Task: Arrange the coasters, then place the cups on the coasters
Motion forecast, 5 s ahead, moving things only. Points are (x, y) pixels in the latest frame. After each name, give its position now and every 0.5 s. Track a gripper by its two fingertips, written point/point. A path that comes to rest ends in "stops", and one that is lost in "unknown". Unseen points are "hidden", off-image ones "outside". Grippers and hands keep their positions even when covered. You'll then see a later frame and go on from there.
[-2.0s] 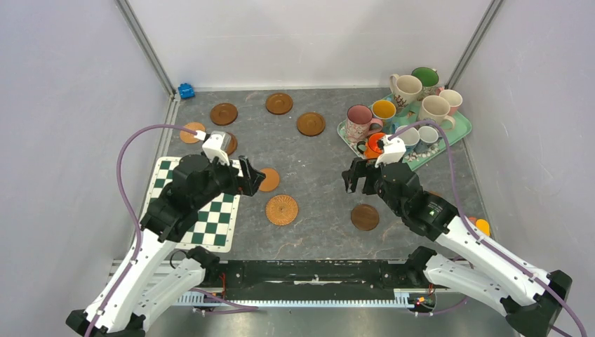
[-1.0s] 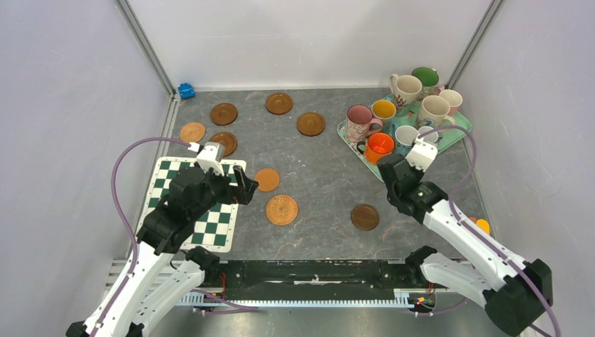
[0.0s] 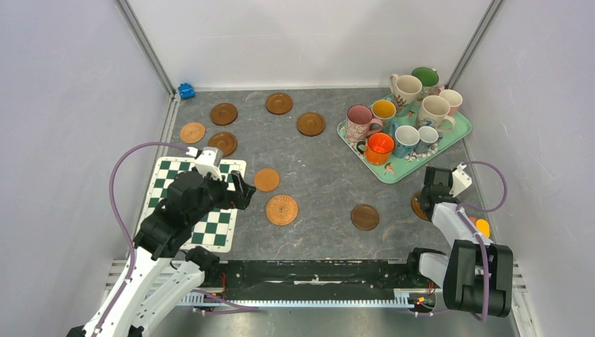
brown wooden coaster: (428, 206) (421, 203) (411, 203) (403, 204) stops
dark walnut coaster: (364, 217) (364, 217) (364, 217) (364, 217) (364, 217) (364, 217) (364, 217) (357, 210) (357, 201) stops
robot's right gripper: (426, 201)/(426, 201) (418, 201)/(418, 201) (403, 205)/(403, 205) (400, 207)/(400, 207) (375, 202)/(375, 202) (359, 213)/(359, 213) (357, 208)/(357, 208) (357, 200)/(357, 200) (361, 194)/(361, 194) (346, 185)/(346, 185) (287, 203)/(287, 203)

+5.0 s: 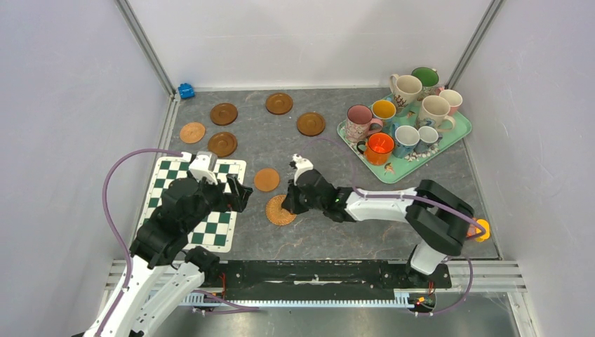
woven rattan coaster: (282, 209) (283, 209) (305, 205) (320, 198) (321, 198) (321, 198) (321, 198) (322, 198) (328, 197) stops
small light orange coaster: (267, 180) (267, 180) (267, 180) (267, 180) (267, 180) (267, 180) (272, 183) (292, 199) (299, 204) stops
robot's left gripper: (226, 185)/(251, 188) (225, 185)/(251, 188) (225, 185)/(250, 188) (236, 189)/(260, 190) (265, 181)/(265, 181) (268, 183)/(268, 183) (278, 188)/(278, 188) (299, 204)/(299, 204) (308, 207)/(308, 207) (305, 203)/(305, 203) (300, 196)/(300, 196)
robot's right gripper: (283, 205)/(283, 205) (282, 210)/(282, 210) (313, 203)/(313, 203) (328, 195)/(328, 195) (327, 185)/(327, 185) (332, 191)/(332, 191) (335, 194)/(335, 194) (345, 201)/(345, 201) (356, 200)/(356, 200) (366, 200)/(366, 200) (371, 199)/(371, 199)

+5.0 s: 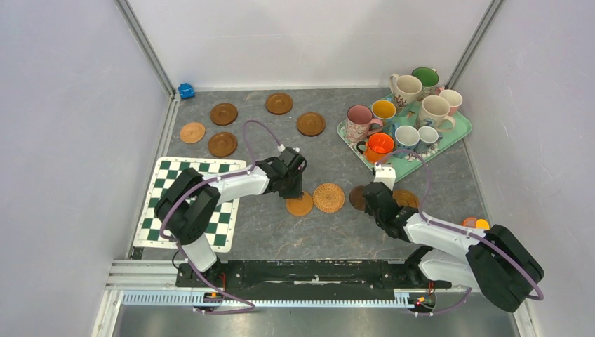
brown wooden coaster: (404, 205) (404, 205) (404, 205) (404, 205) (404, 205) (404, 205) (404, 205) (403, 205) (402, 207) (397, 213) (390, 222)
small light orange coaster: (299, 204) (299, 204) (299, 204) (299, 203) (296, 200) (294, 197) stops
robot's left gripper: (300, 196)/(300, 196) (297, 192)/(297, 192) (290, 205)/(298, 205) (305, 212)/(314, 212) (307, 211)/(316, 210) (298, 206)/(307, 205) (290, 191)/(301, 193) (260, 183)/(275, 188) (254, 181)/(270, 185) (247, 178)/(266, 183) (243, 176)/(263, 180)
robot's right gripper: (371, 199)/(371, 199) (366, 195)/(366, 195) (359, 194)/(359, 194) (357, 195)/(357, 195) (357, 196)/(357, 196) (358, 196)/(359, 196) (371, 197)/(372, 197) (395, 202)/(395, 202) (397, 212)/(397, 212) (392, 224)/(392, 224) (382, 230)/(382, 230)

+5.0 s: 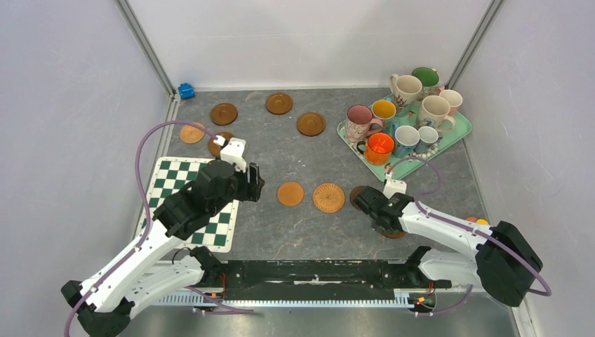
brown wooden coaster: (391, 222) (364, 234) stops
robot's left gripper: (243, 176)/(263, 180) (240, 175)/(260, 179) (239, 174)/(260, 179) (235, 175)/(256, 179) (234, 175)/(255, 179) (235, 176)/(257, 179) (230, 169)/(250, 168) (224, 144)/(236, 138) (240, 148)/(251, 143) (247, 152)/(260, 147) (245, 162)/(258, 157)
robot's right gripper: (383, 230)/(383, 230) (354, 238)/(354, 238) (348, 239)/(348, 239) (335, 236)/(335, 236) (341, 240)/(341, 240) (344, 239)/(344, 239) (321, 223)/(321, 223) (324, 214)/(324, 214) (331, 211)/(331, 211) (327, 201)/(327, 201) (327, 199)/(327, 199)

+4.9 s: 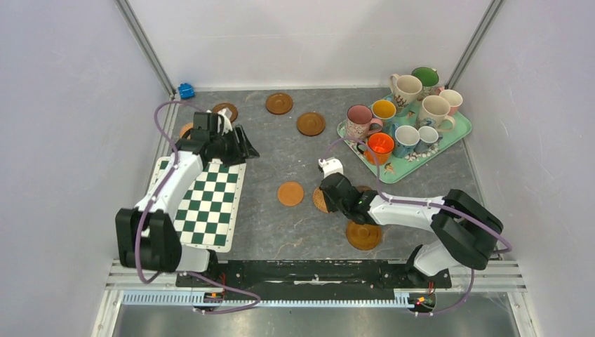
woven rattan coaster: (328, 197) (324, 205) (322, 219) (322, 225) (323, 230) stops
brown wooden coaster: (311, 124) (311, 124) (311, 124) (311, 124) (311, 124) (311, 124) (311, 124) (311, 124) (311, 124) (311, 130) (313, 157)
robot's left gripper: (245, 161)/(258, 155) (244, 182)/(258, 178) stops
robot's right gripper: (328, 198)/(328, 198) (324, 210)/(324, 210) (323, 226)/(323, 226) (323, 232)/(323, 232) (325, 238)/(325, 238) (301, 196)/(301, 196) (300, 126)/(300, 126) (310, 121)/(310, 121) (315, 124)/(315, 124) (312, 129)/(312, 129) (316, 161)/(316, 161)

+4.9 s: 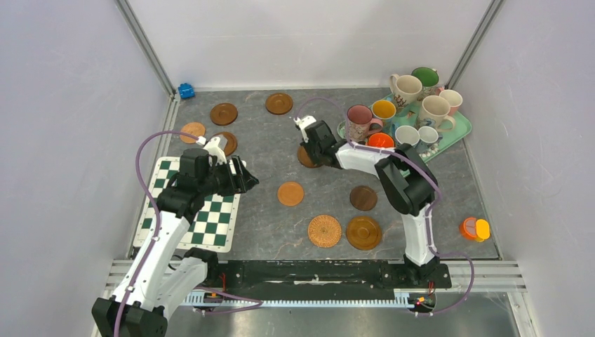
brown wooden coaster: (311, 155) (323, 178) (323, 187) (324, 193) (326, 196) stops
brown wooden coaster: (222, 144) (222, 144) (222, 144) (222, 144) (222, 144) (222, 144) (222, 144) (223, 144) (235, 142) (265, 148) (285, 167)
robot's left gripper: (241, 183)/(257, 180) (240, 183)/(257, 180) (240, 183)/(257, 180) (240, 183)/(257, 180) (240, 183)/(257, 180) (238, 182)/(254, 178) (217, 143)/(231, 134) (225, 144)/(238, 136) (238, 141)/(250, 133) (267, 146)/(279, 141) (293, 167)/(305, 163)
robot's right gripper: (314, 156)/(314, 156) (326, 179)/(326, 179) (325, 189)/(325, 189) (324, 194)/(324, 194) (329, 198)/(329, 198) (326, 188)/(326, 188) (329, 180)/(329, 180) (333, 185)/(333, 185) (333, 186)/(333, 186) (335, 191)/(335, 191) (337, 193)/(337, 193)

